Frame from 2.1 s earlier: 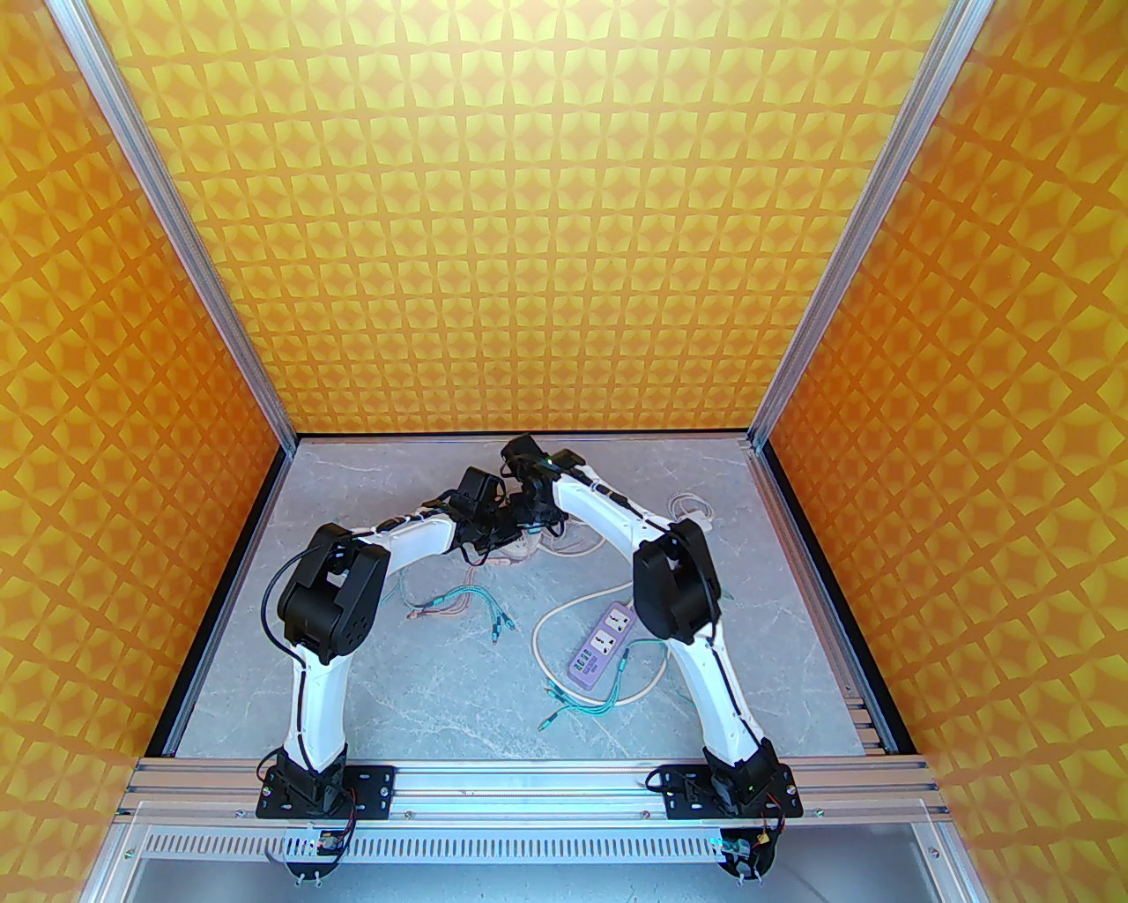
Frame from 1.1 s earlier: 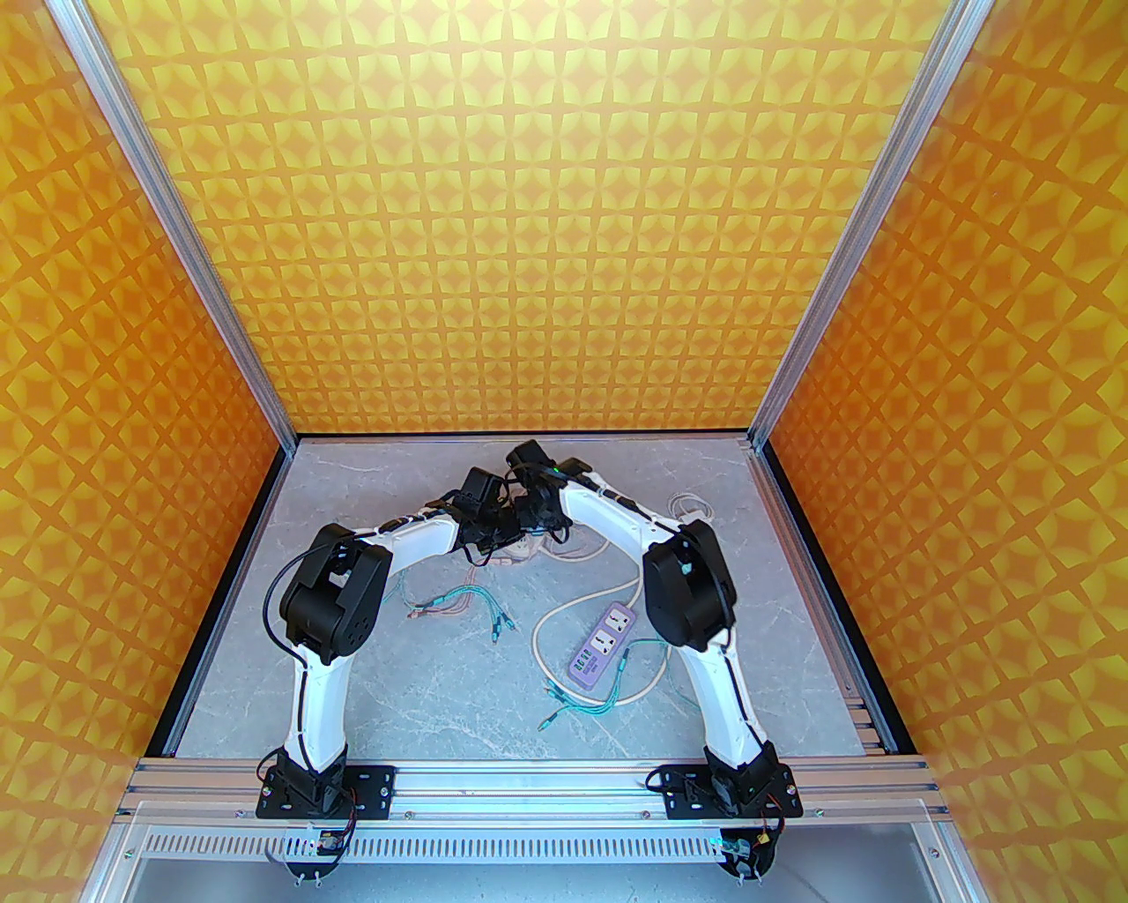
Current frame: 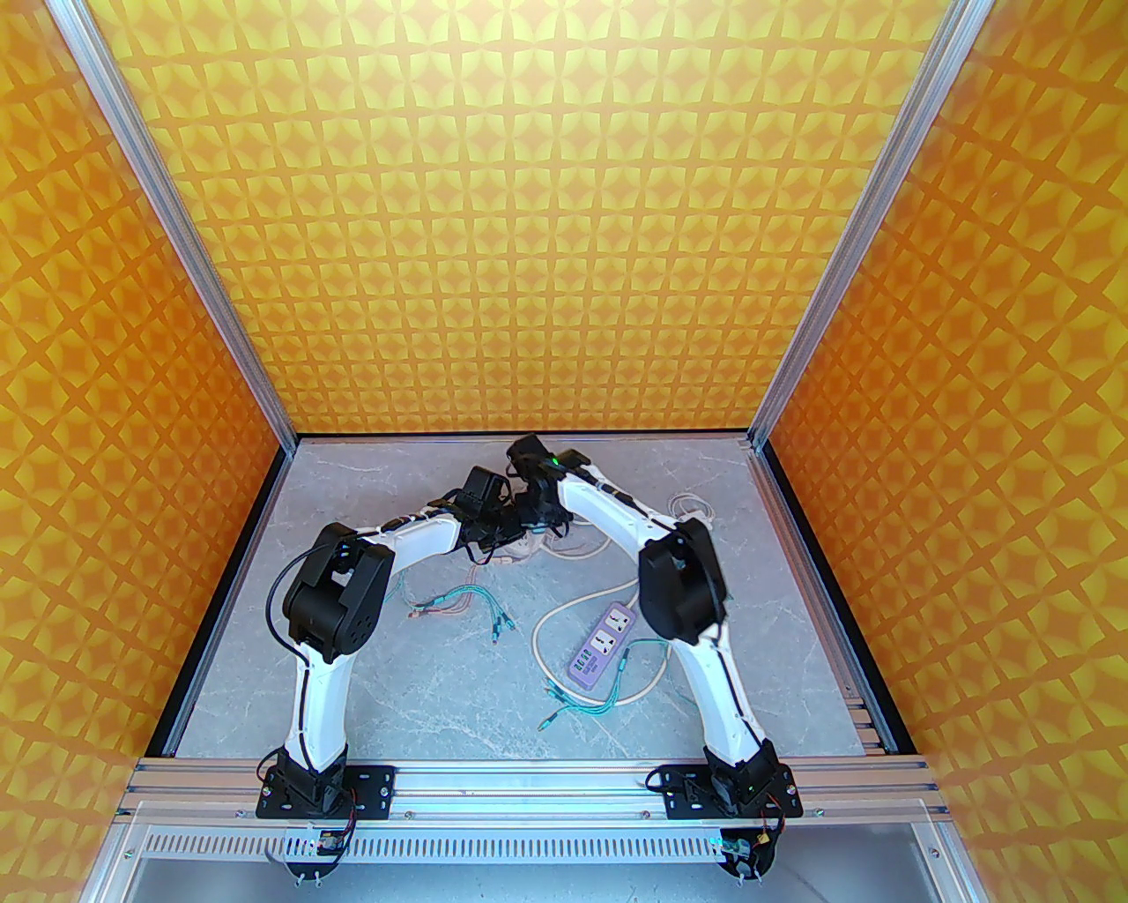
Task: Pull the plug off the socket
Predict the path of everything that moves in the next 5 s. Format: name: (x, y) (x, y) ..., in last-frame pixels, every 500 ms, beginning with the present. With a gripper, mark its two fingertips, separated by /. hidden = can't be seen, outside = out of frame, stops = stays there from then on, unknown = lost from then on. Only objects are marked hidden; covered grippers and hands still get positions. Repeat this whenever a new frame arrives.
teal plug with black cable: (538, 526) (538, 526) (539, 527) (533, 529) (526, 529) (527, 530) (529, 532) (531, 527) (542, 524) (566, 528) (590, 532)
right gripper: (530, 529)/(527, 513) (531, 529)/(528, 513) (532, 529)/(529, 513) (526, 531)/(523, 515) (519, 531)/(516, 515) (520, 532)/(516, 516) (522, 534)/(519, 518) (524, 529)/(521, 514) (536, 526)/(532, 511) (563, 530)/(558, 516) (590, 534)/(584, 520)

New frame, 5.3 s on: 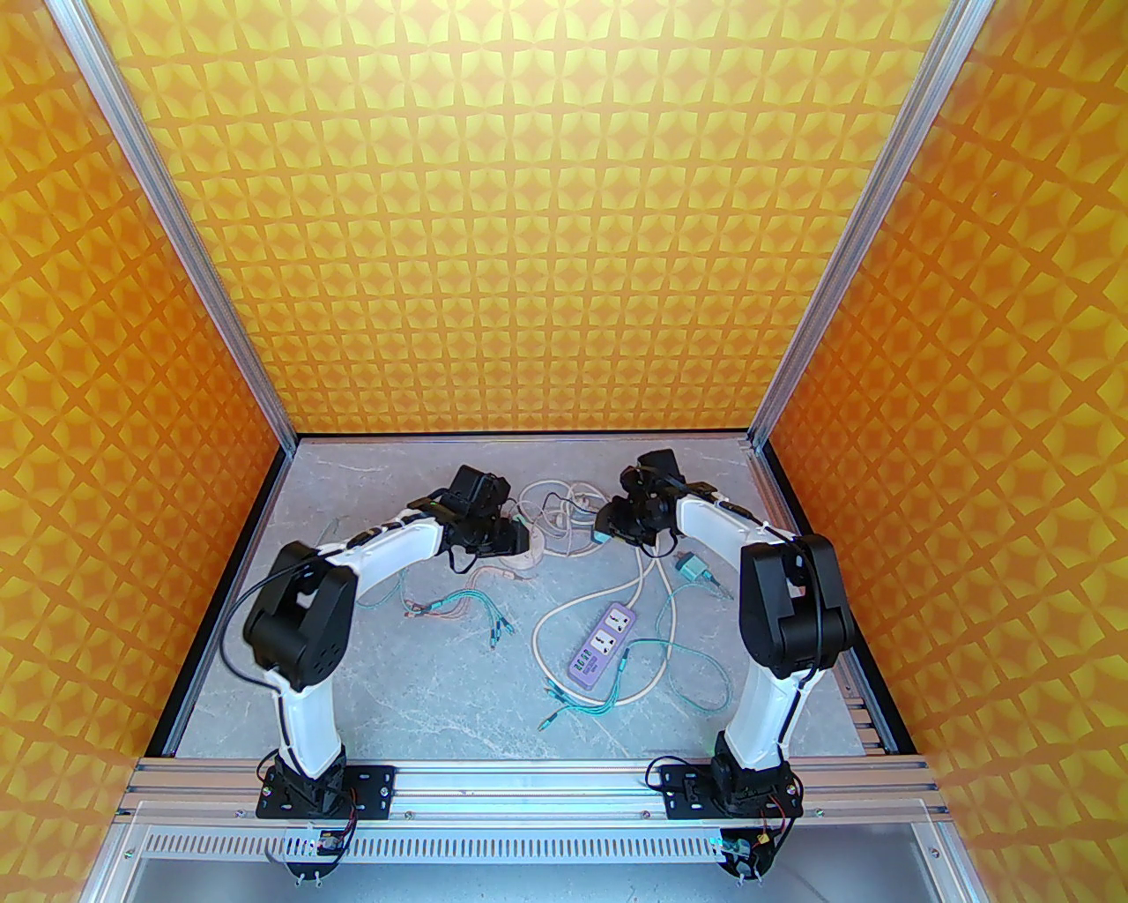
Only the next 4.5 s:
teal plug with black cable: (603, 534) (621, 494) (639, 450) (646, 468) (655, 475) (659, 474) hidden hidden hidden (659, 474)
right gripper: (604, 536)/(598, 522) (624, 497)/(616, 483) (644, 455)/(636, 441) (652, 471)/(642, 458) (662, 480)/(642, 463) (634, 472)/(622, 457) (595, 500)/(587, 483) (585, 515)/(576, 498) (583, 522)/(574, 506) (580, 546)/(570, 532)

